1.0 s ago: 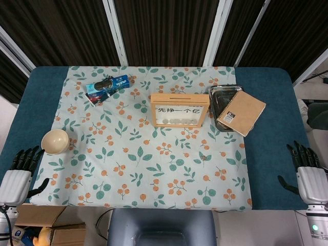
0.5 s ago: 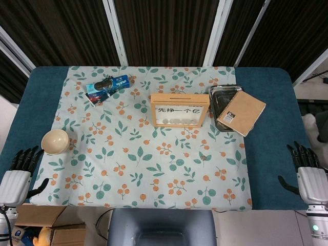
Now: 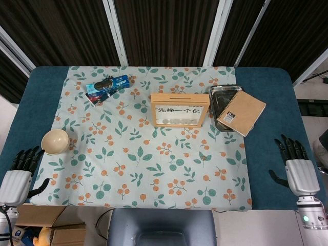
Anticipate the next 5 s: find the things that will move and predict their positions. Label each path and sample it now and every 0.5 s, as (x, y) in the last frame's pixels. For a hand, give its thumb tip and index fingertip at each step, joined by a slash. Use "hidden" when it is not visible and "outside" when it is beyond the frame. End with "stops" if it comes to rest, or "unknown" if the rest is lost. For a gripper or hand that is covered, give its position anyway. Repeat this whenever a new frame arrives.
right robot hand: (270, 170)/(275, 139) (242, 161)/(238, 132) (225, 162)/(218, 137) (216, 165)/(209, 145) (210, 166)/(204, 153) (207, 166)/(203, 157) (207, 166)/(203, 157) (206, 164)/(204, 158) (206, 164)/(206, 160) (206, 163)/(202, 154) (207, 162)/(206, 157)

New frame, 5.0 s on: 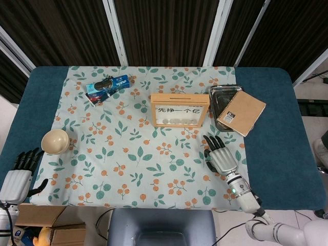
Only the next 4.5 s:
small coin: (208, 160) (208, 160) (208, 158) (206, 143) (202, 114) (189, 98) (181, 99) (181, 99) (179, 117) (178, 121)
right robot hand: (207, 162)/(206, 157) (207, 161)/(207, 158) (207, 159)/(208, 157) (206, 144)/(206, 142) (201, 115)/(202, 113) (189, 100)/(189, 97) (180, 100)/(181, 98) (181, 99)/(181, 97) (181, 102)/(175, 77) (227, 119)/(227, 84)

